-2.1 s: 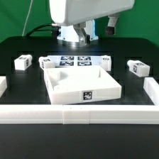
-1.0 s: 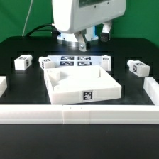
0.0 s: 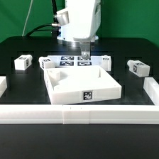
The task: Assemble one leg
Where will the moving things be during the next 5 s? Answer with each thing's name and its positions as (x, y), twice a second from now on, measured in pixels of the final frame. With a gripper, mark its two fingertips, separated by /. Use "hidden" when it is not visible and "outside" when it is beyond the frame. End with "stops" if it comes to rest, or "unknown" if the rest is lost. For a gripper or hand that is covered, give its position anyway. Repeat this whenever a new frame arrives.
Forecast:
white square tabletop: (80, 84) (80, 84) (80, 84) (80, 84) (80, 84) (80, 84) (80, 84) (81, 85) (88, 86) (108, 91) (115, 93)
robot gripper: (86, 59)/(89, 49) (85, 60)/(83, 50) (82, 63)/(77, 52) (81, 64)/(74, 53) (76, 68)/(71, 57) (72, 76)/(69, 66) (71, 75)/(69, 69) (72, 73)/(72, 71) (80, 74)/(79, 72) (100, 78)/(100, 76) (107, 80)/(107, 77)

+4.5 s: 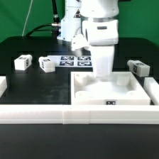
white square tabletop: (108, 91) (115, 93) (120, 94) stops
robot gripper: (100, 78)/(100, 76) (107, 80)/(107, 77) (111, 82)/(110, 78) (111, 85)/(109, 75) (110, 85)/(109, 72) (109, 78)/(111, 66) (108, 72)/(113, 60) (108, 67)/(124, 58) (112, 64)/(138, 59) (117, 63)/(145, 60) (120, 64)/(147, 61)

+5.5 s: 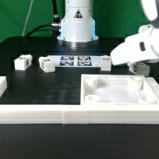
white table leg: (139, 68) (139, 68) (139, 68) (138, 68) (138, 66) (139, 56) (141, 52) (138, 49) (136, 51) (140, 53) (145, 53)
robot gripper: (123, 65)/(149, 62) (125, 70)/(149, 66) (127, 71)/(147, 68) (130, 72)/(145, 69) (133, 70)/(143, 68) (133, 59)/(144, 57) (135, 56)/(145, 52) (131, 52)/(144, 48) (128, 52)/(142, 49) (132, 53)/(147, 50) (138, 53)/(153, 51)

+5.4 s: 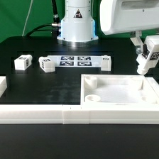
white table leg: (150, 54) (153, 60) (156, 67) (155, 74) (152, 77) (151, 82) (149, 84) stops
robot gripper: (143, 54)/(157, 51) (146, 60)/(158, 56) (150, 66)/(158, 63) (148, 73)/(158, 69) (145, 75)/(158, 71) (144, 79)/(158, 76) (140, 84)/(156, 80) (135, 85)/(158, 80) (134, 82)/(158, 76) (136, 75)/(158, 70) (138, 73)/(158, 67)

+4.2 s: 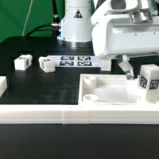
robot gripper: (134, 79)/(158, 73) (137, 73)/(158, 67) (138, 74)/(158, 67) (139, 77)/(158, 69) (143, 76)/(158, 70) (145, 75)/(158, 71) (143, 74)/(158, 73) (143, 72)/(158, 76) (141, 71)/(158, 78) (139, 72)/(158, 77) (141, 77)/(158, 72)

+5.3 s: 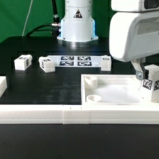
robot gripper: (144, 79)/(158, 70) (149, 78)/(158, 72) (150, 77)/(156, 71) (142, 76)/(156, 75) (137, 75)/(156, 77) (137, 73)/(153, 79) (133, 72)/(156, 80) (133, 72)/(157, 79) (133, 73)/(158, 79) (134, 75)/(158, 77) (134, 80)/(158, 77)

